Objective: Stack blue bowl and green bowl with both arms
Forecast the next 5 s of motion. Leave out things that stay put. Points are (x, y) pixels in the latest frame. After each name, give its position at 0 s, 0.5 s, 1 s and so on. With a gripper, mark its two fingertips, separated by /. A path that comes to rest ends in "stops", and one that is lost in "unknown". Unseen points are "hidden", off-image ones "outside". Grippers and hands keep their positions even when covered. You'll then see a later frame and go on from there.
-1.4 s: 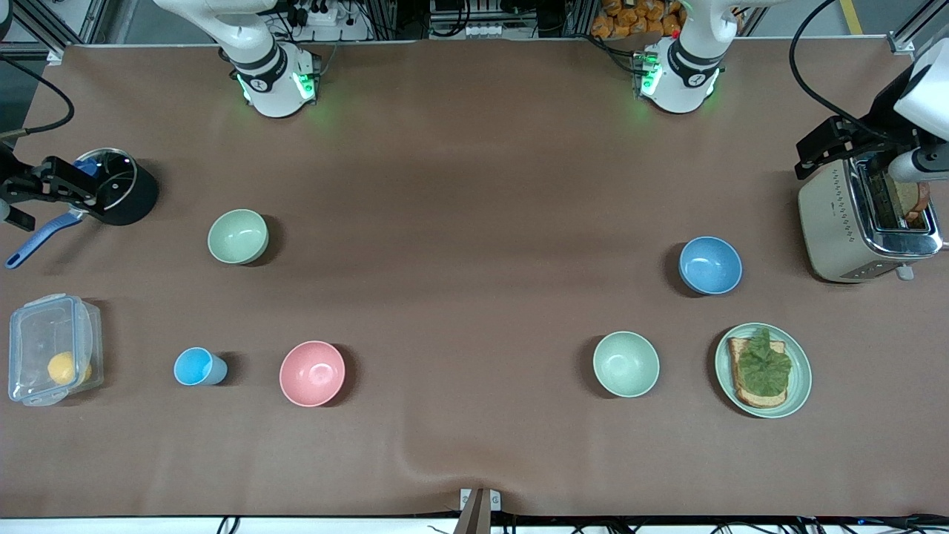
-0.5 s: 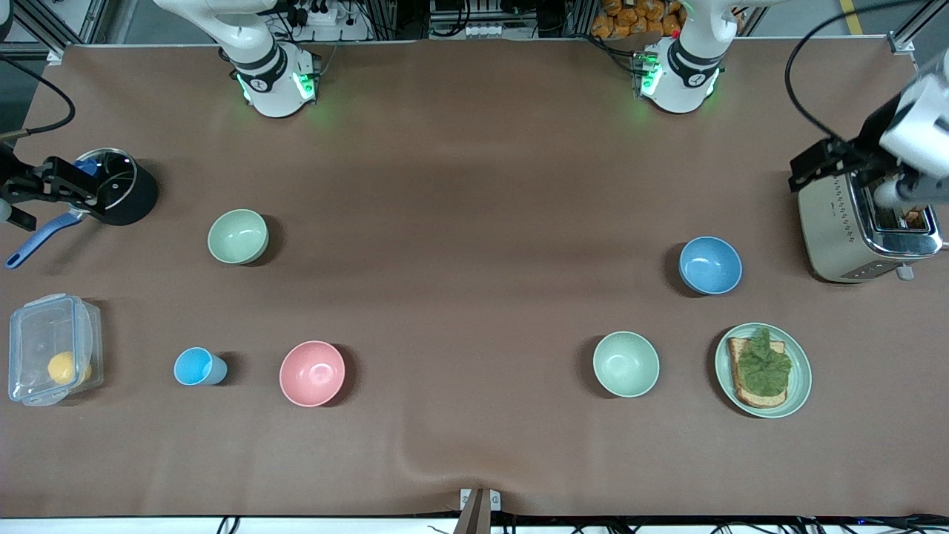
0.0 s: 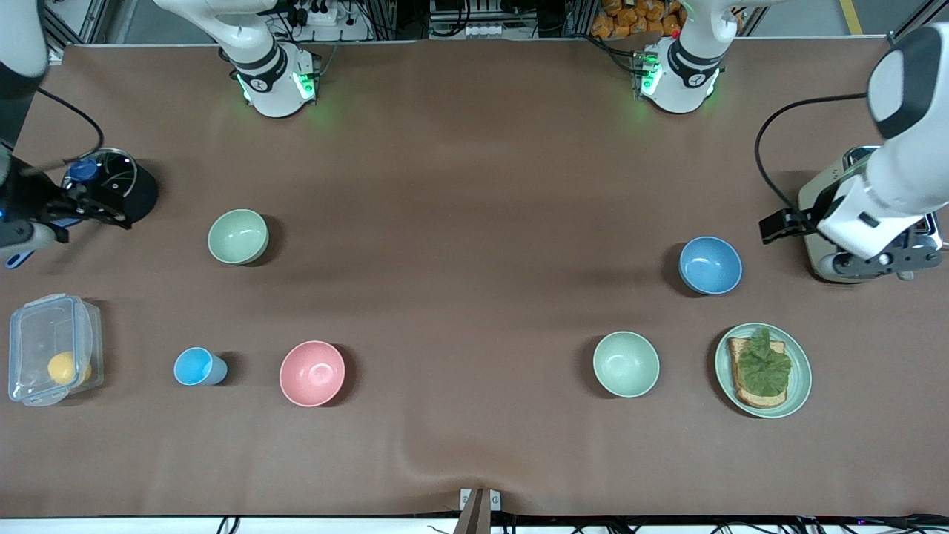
green bowl: (237, 236) (237, 236) (237, 236) (237, 236) (237, 236) (239, 237) (249, 242) (258, 246) (302, 244) (348, 240) (402, 234)
robot's left gripper: (766, 240)/(822, 235) (733, 259)/(781, 255) (726, 270)/(769, 265) (723, 268)/(764, 263) (729, 263)/(767, 256) (724, 264)/(761, 258) (727, 264)/(751, 260) (728, 264)/(743, 261) (733, 265)/(736, 264) (743, 272)/(745, 272) (751, 277)/(754, 277)
robot's right gripper: (69, 237)/(127, 224) (132, 262)/(180, 252) (156, 269)/(199, 258) (160, 264)/(199, 251) (177, 260)/(212, 247) (199, 254)/(226, 245) (215, 251)/(218, 250) (231, 253)/(232, 253) (254, 252)/(255, 252) (329, 233)/(331, 233) (394, 216)/(396, 216)

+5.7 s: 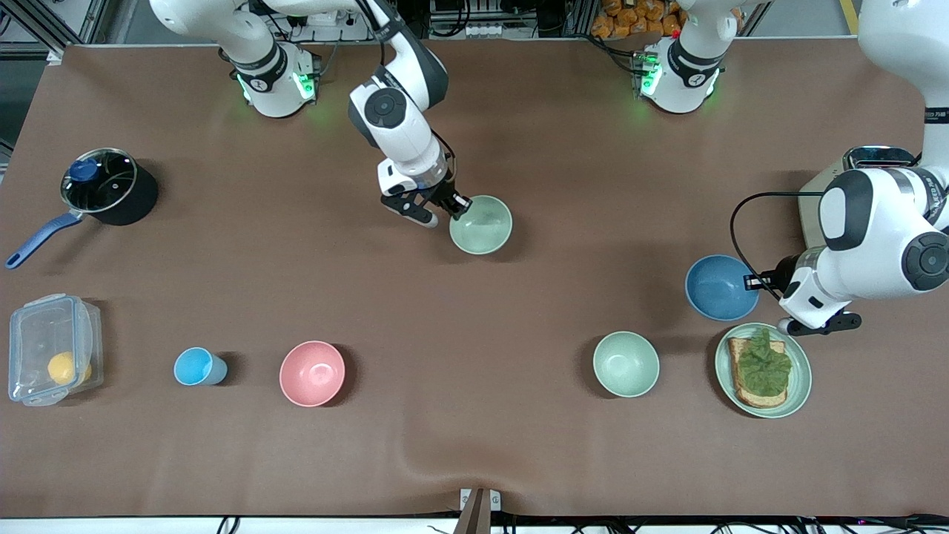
blue bowl: (722, 288) (716, 288) (702, 288) (704, 282) (697, 277) (683, 273) (657, 264) (645, 256) (635, 248) (612, 241) (575, 234)
robot's left gripper: (749, 284)/(752, 283) (744, 283)/(747, 283) (730, 283)/(733, 282) (732, 279)/(734, 279) (730, 271)/(732, 271) (711, 267)/(713, 267) (683, 256)/(686, 255) (680, 247)/(682, 247) (668, 242)/(670, 242) (641, 234)/(643, 233) (608, 226)/(611, 226)
robot's right gripper: (456, 217)/(458, 217) (464, 217)/(465, 218) (464, 220)/(466, 220) (457, 217)/(475, 226) (450, 217)/(479, 233) (440, 224)/(463, 249) (431, 232)/(449, 261) (454, 232)/(468, 262) (447, 238)/(460, 270) stops

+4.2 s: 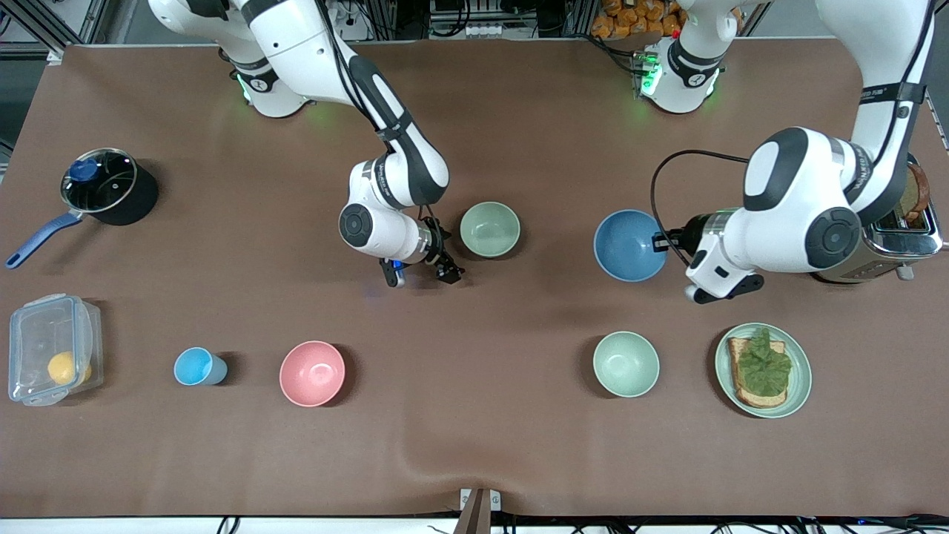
blue bowl: (630, 245) (594, 238) (558, 231) (521, 224) (501, 216) (491, 219) (488, 221) stops
robot's left gripper: (658, 238)/(660, 237) (622, 229)/(625, 228) (589, 223)/(591, 222) (548, 216)/(550, 215) (528, 209)/(530, 208) (516, 212)/(519, 211) (513, 215)/(515, 214) (512, 218)/(514, 217) (512, 220)/(514, 220) (511, 222)/(517, 220) (498, 228)/(530, 219)

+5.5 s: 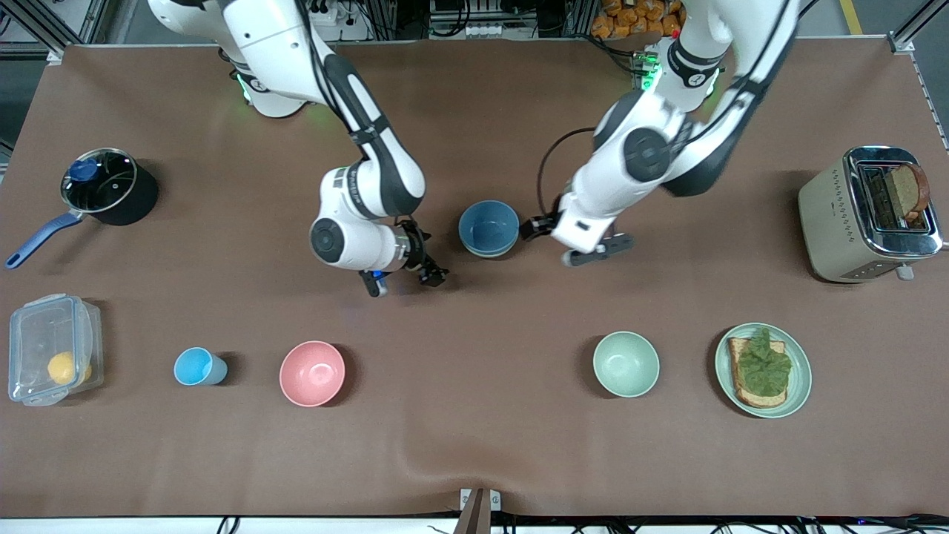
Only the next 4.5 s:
robot's left gripper: (529, 238)/(567, 225) (609, 227)/(653, 208) (698, 214)/(751, 201) (788, 203)/(845, 193) (789, 199)/(846, 190) (795, 197)/(854, 190) (801, 198)/(859, 190) (798, 194)/(857, 187) (796, 187)/(857, 183) (799, 185)/(861, 180)
robot's right gripper: (429, 239)/(445, 272) (370, 236)/(391, 269) (290, 244)/(320, 275) (199, 265)/(236, 291) (118, 270)/(156, 289) (74, 255)/(119, 260) (41, 239)/(91, 239) (20, 211)/(74, 209) (55, 211)/(112, 208) (51, 212)/(110, 210)

